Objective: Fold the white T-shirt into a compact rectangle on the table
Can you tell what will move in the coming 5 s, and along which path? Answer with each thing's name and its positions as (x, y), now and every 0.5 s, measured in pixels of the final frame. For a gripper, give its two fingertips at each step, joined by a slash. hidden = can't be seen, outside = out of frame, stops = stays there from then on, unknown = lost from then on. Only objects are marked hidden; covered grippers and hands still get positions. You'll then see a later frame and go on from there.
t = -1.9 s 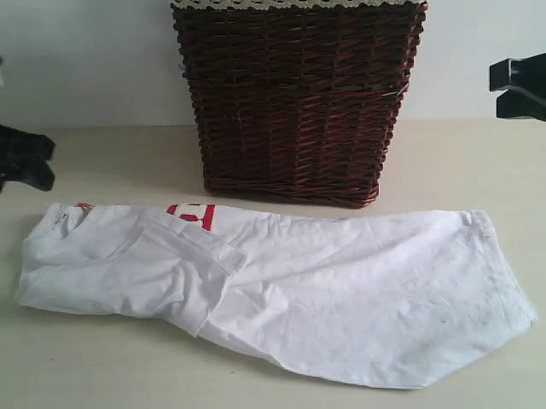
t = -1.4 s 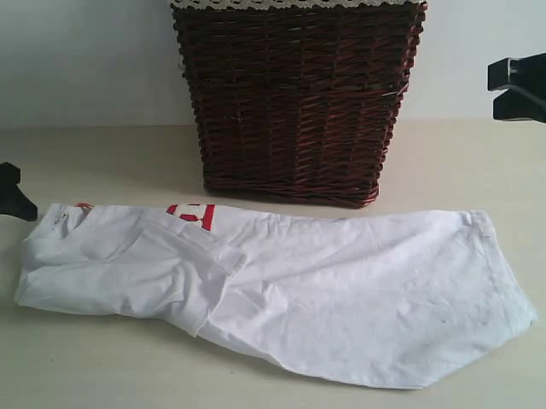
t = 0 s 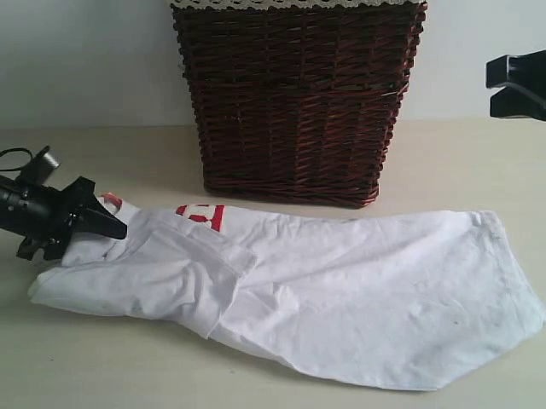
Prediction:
white T-shirt with red logo: (305, 287) (258, 293) (271, 293) (298, 292) (314, 291) (314, 291) (314, 291) (316, 290) (328, 285) (340, 279) (340, 280)
robot's left gripper: (111, 253)/(133, 233) (94, 264)/(100, 260) (3, 176)/(11, 170) (276, 151)/(285, 147) (350, 198)/(408, 205) (252, 128)/(254, 128) (213, 144)/(225, 149) (210, 142)/(222, 147) (210, 149)/(222, 153) (193, 145)/(205, 150) (144, 162)/(156, 167)
robot's right gripper: (493, 106)/(493, 106) (488, 107)/(488, 107) (481, 108)/(481, 108) (466, 112)/(466, 112) (462, 112)/(463, 112) (471, 225)/(504, 232) (425, 257)/(462, 270) (424, 263)/(430, 265) (460, 217)/(461, 217) (467, 188)/(491, 192) (388, 266)/(388, 266)

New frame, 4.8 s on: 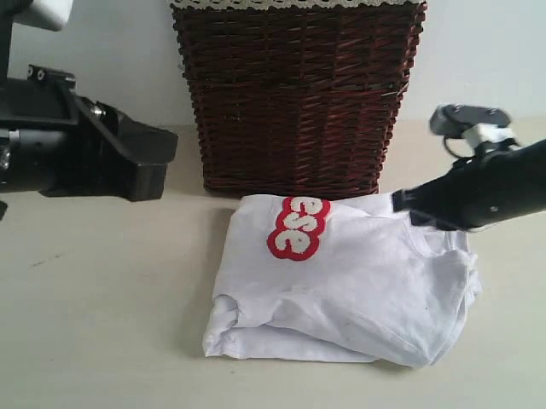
robot's left gripper: (166, 144)/(178, 149) (35, 118)/(44, 122) outside outside outside stops
robot's right gripper: (411, 219)/(411, 219) (390, 280)/(390, 280) (333, 346)/(333, 346) (325, 267)/(325, 267) (328, 258)/(328, 258) (369, 207)/(370, 207) (445, 159)/(445, 158) outside outside stops

